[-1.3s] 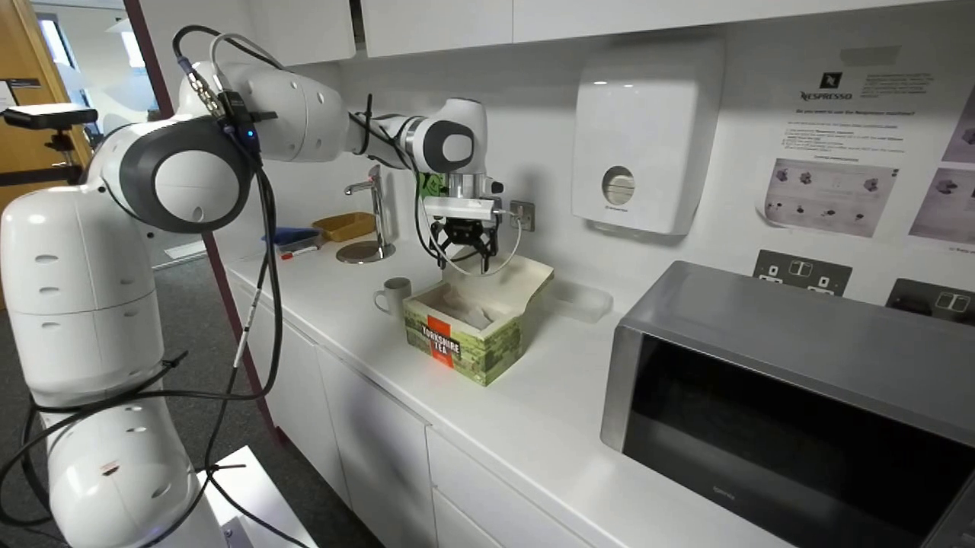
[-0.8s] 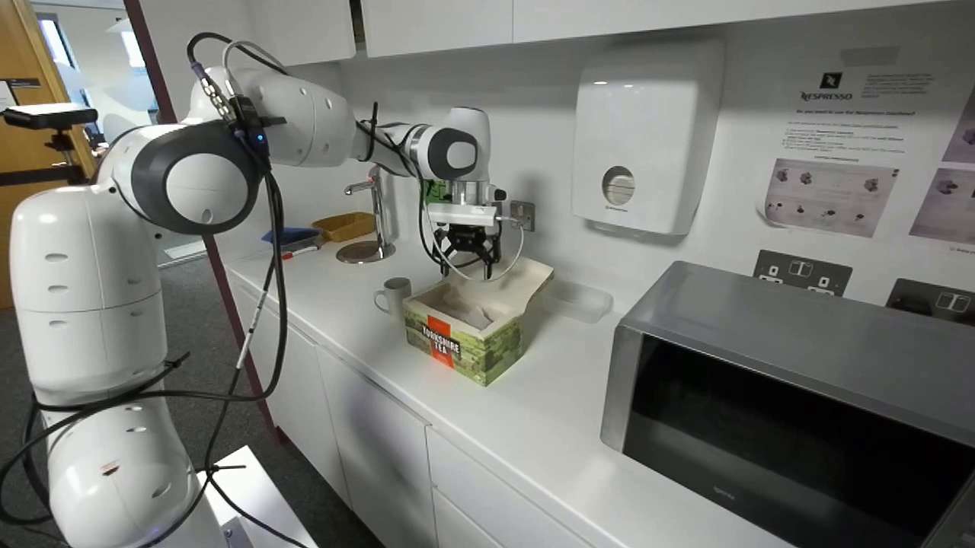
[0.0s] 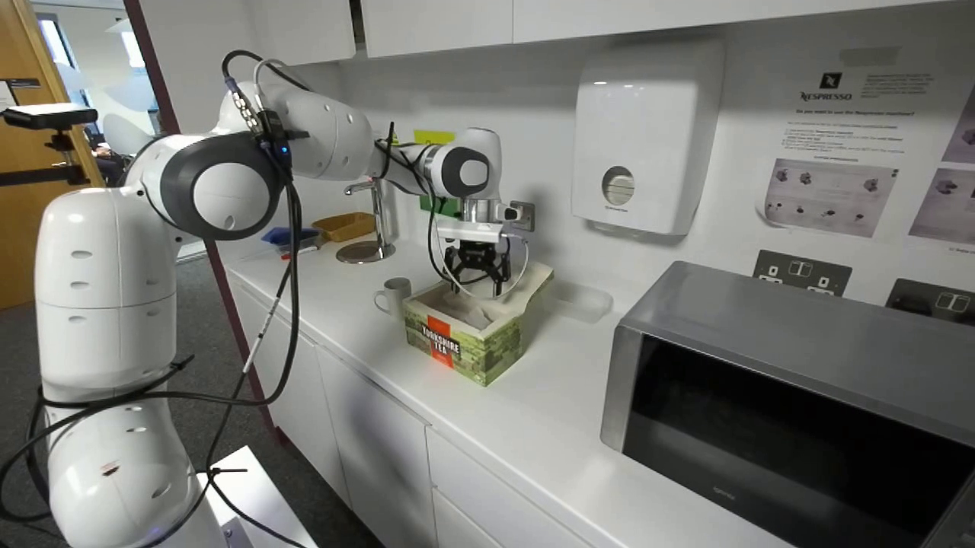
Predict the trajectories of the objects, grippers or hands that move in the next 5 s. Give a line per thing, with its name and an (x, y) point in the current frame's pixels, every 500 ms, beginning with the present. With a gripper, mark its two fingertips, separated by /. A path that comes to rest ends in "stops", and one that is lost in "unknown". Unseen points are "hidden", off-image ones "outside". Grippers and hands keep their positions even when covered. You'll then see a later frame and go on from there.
tea bag: (477, 318) (477, 318) (477, 318) (477, 318) (477, 318) (478, 320) (479, 321) (478, 317) (475, 310) (470, 306) (462, 302)
gripper: (495, 300)/(458, 295) (497, 309)/(461, 304) (495, 320)/(459, 315) (494, 324)/(458, 319) (494, 320)/(459, 315) (486, 320)/(467, 318) (477, 320)/(476, 320) (477, 319)/(476, 319) (475, 306)/(475, 306) (467, 292)/(467, 292) (457, 288)/(456, 288)

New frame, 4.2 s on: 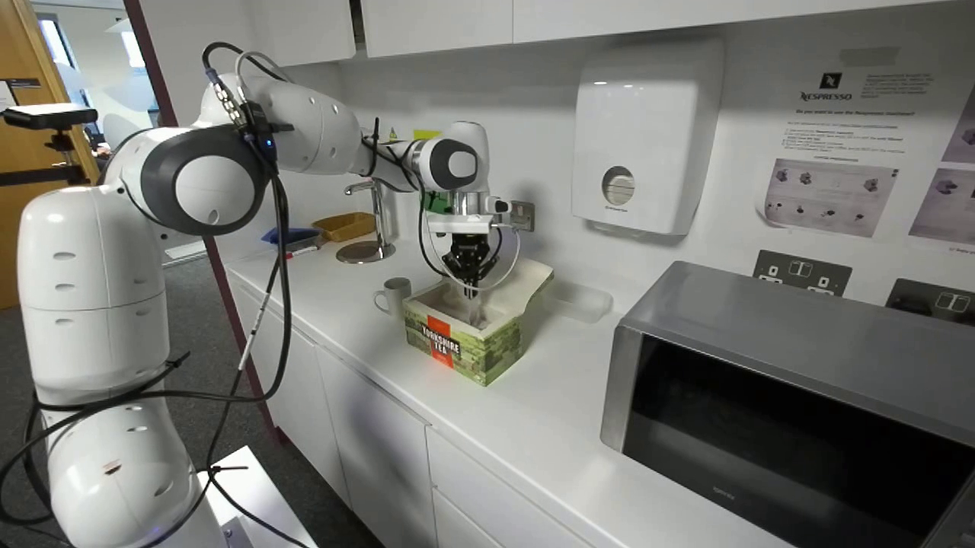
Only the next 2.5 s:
tea bag: (474, 307) (467, 304) (460, 301) (454, 299) (453, 304) (456, 314)
gripper: (473, 300)/(472, 300) (463, 290)/(462, 290) (453, 286)/(453, 286) (454, 286)/(450, 286) (465, 283)/(440, 283) (451, 270)/(414, 270)

